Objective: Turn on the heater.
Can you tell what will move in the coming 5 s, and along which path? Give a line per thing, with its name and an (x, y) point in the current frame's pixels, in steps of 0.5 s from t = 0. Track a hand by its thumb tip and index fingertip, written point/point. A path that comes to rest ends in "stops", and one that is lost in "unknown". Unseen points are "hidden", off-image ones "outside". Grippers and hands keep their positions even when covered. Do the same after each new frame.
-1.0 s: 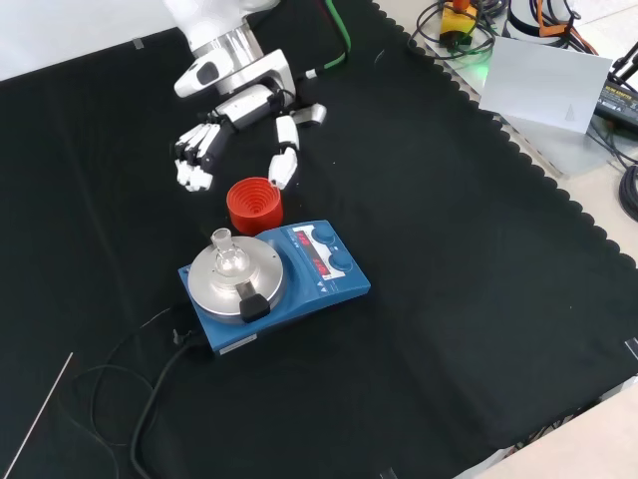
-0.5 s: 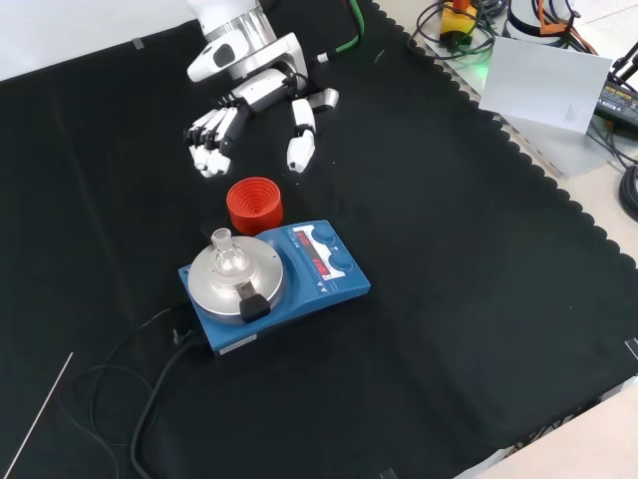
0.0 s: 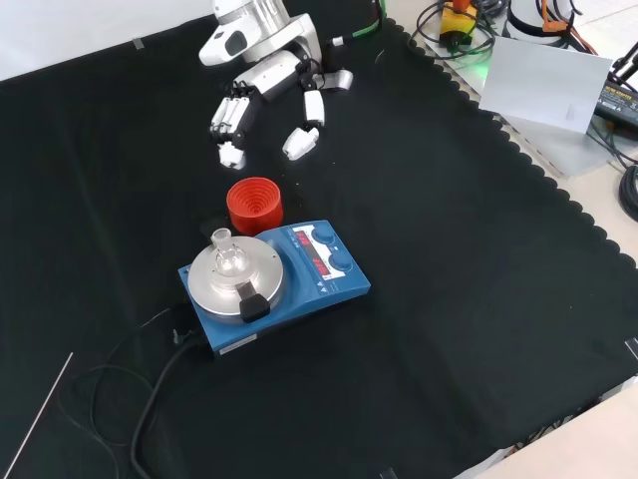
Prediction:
white robot hand: (289, 155)/(237, 165) (311, 151)/(262, 168) (338, 159)/(294, 183) (364, 172)/(319, 199) (373, 177)/(338, 209) (371, 176)/(341, 215) (367, 180)/(331, 226) (373, 187)/(334, 232) (363, 193)/(330, 241) (367, 197)/(337, 247) (371, 201)/(341, 252)

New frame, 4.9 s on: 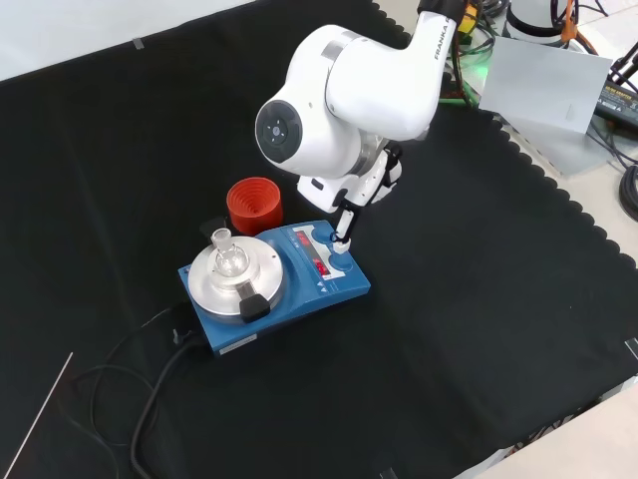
white robot hand: (371, 201)/(340, 251) (374, 205)/(344, 254) (374, 206)/(345, 256) (374, 207)/(343, 256) (375, 208)/(345, 256) (378, 210)/(352, 260) (374, 208)/(346, 257) (371, 208)/(348, 257) (371, 207)/(350, 256) (370, 201)/(346, 250) (366, 189)/(341, 238)

